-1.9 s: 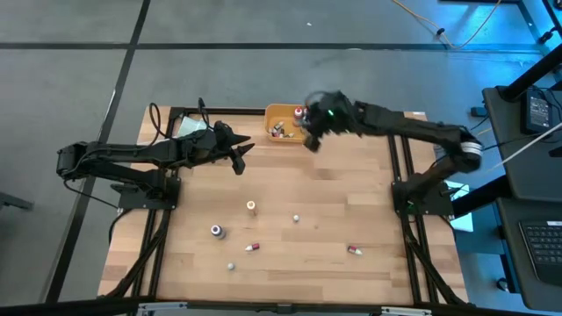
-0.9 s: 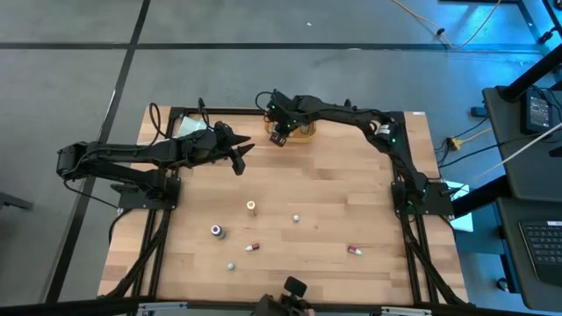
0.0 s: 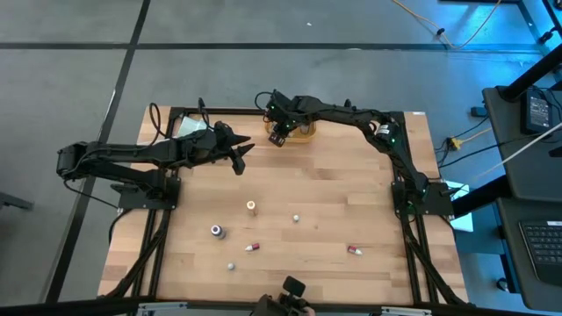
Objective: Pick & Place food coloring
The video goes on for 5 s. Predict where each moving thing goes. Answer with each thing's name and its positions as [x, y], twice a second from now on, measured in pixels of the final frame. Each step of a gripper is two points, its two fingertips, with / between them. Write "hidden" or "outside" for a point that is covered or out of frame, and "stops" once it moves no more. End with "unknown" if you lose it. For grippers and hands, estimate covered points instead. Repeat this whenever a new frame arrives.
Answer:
yellow food coloring bottle: [251, 208] [251, 208] [251, 208] [251, 208] [251, 208] [251, 208] [251, 208] [251, 208] [251, 208] [262, 198] [273, 188]
robot's left gripper: [251, 138]/[255, 144] [251, 138]/[255, 144] [255, 145]/[257, 151] [262, 151]/[262, 158] [263, 153]/[263, 167] [262, 170]/[260, 185] [258, 194]/[257, 208] [256, 201]/[255, 215] [254, 201]/[254, 215] [257, 202]/[257, 210] [271, 197]/[272, 202]
robot's right gripper: [278, 131]/[280, 127] [277, 128]/[280, 121] [290, 152]/[292, 143] [304, 163]/[306, 154] [303, 159]/[307, 151] [304, 159]/[307, 151] [304, 159]/[307, 151] [304, 160]/[307, 152] [305, 160]/[308, 152] [305, 160]/[308, 152] [300, 166]/[302, 157]

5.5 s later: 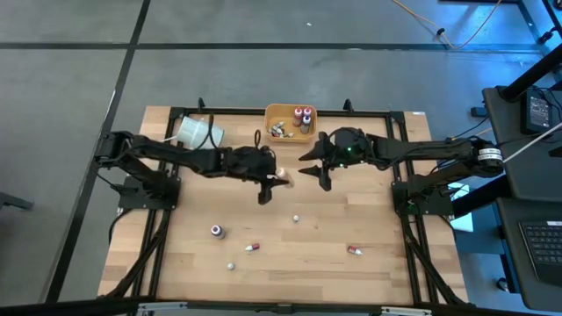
yellow food coloring bottle: [284, 177] [284, 175] [284, 173] [284, 171] [286, 166] [296, 143] [305, 120] [301, 121] [297, 121] [295, 122] [290, 126]
robot's left gripper: [288, 176]/[288, 181] [286, 171]/[287, 176] [286, 171]/[287, 176] [287, 169]/[288, 174] [287, 167]/[289, 175] [279, 166]/[281, 176] [281, 160]/[284, 171] stops
robot's right gripper: [299, 171]/[299, 160] [293, 164]/[295, 148] [282, 174]/[281, 160] [279, 172]/[278, 162] [279, 168]/[279, 161] [296, 142]/[297, 135] [299, 115]/[304, 110] [291, 115]/[296, 111] stops

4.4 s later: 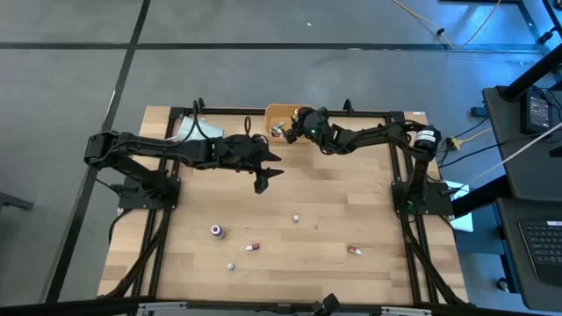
robot's left gripper: [281, 160]/[284, 171] [281, 160]/[284, 171] [280, 160]/[282, 171] [278, 157]/[281, 168] [278, 158]/[281, 168] [278, 158]/[281, 168] [278, 157]/[281, 167] [274, 141]/[275, 152] [263, 133]/[263, 143] [252, 129]/[251, 139] [252, 129]/[251, 139]
robot's right gripper: [291, 117]/[298, 113] [292, 117]/[298, 113] [287, 126]/[291, 121] [301, 138]/[304, 133] [301, 141]/[306, 134] [296, 149]/[305, 137] [296, 150]/[304, 137] [294, 134]/[300, 123] [287, 133]/[291, 123] stops

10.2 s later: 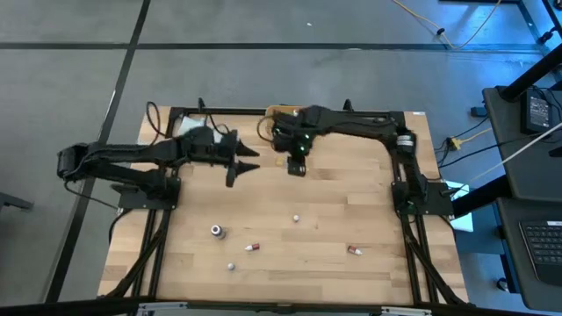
yellow food coloring bottle: [286, 162] [297, 166] [299, 169] [295, 169] [292, 169] [292, 170] [291, 171] [290, 171] [290, 170] [290, 170] [292, 166]
robot's left gripper: [260, 156]/[260, 166] [279, 170]/[280, 182] [283, 160]/[284, 172] [283, 158]/[284, 169] [283, 155]/[282, 166] [284, 157]/[282, 165] [285, 157]/[282, 163] [285, 155]/[281, 163] [284, 157]/[282, 163] [285, 158]/[282, 164] [285, 161]/[286, 170]
robot's right gripper: [291, 167]/[292, 162] [298, 169]/[300, 164] [299, 170]/[301, 168] [298, 173]/[300, 171] [292, 170]/[294, 168] [291, 170]/[293, 169] [291, 170]/[292, 169] [291, 171]/[292, 170] [290, 169]/[291, 167] [287, 163]/[288, 156] [299, 135]/[298, 118]

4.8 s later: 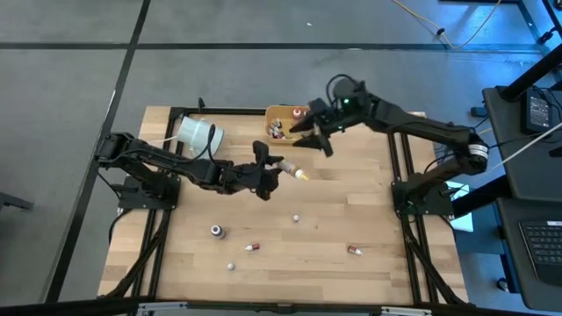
yellow food coloring bottle: [291, 169] [294, 161] [298, 156] [300, 154] [300, 153] [301, 151] [300, 145] [298, 136] [296, 127] stops
robot's left gripper: [284, 158]/[284, 166] [287, 158]/[288, 167] [292, 156]/[294, 164] [294, 157]/[296, 165] [294, 157]/[296, 165] [293, 156]/[296, 165] [279, 154]/[283, 167] stops
robot's right gripper: [292, 145]/[289, 132] [307, 130]/[306, 113] [311, 152]/[307, 135] [307, 160]/[304, 144] [303, 157]/[301, 149] [303, 153]/[302, 146] [308, 133]/[309, 126] [300, 125]/[302, 119] stops

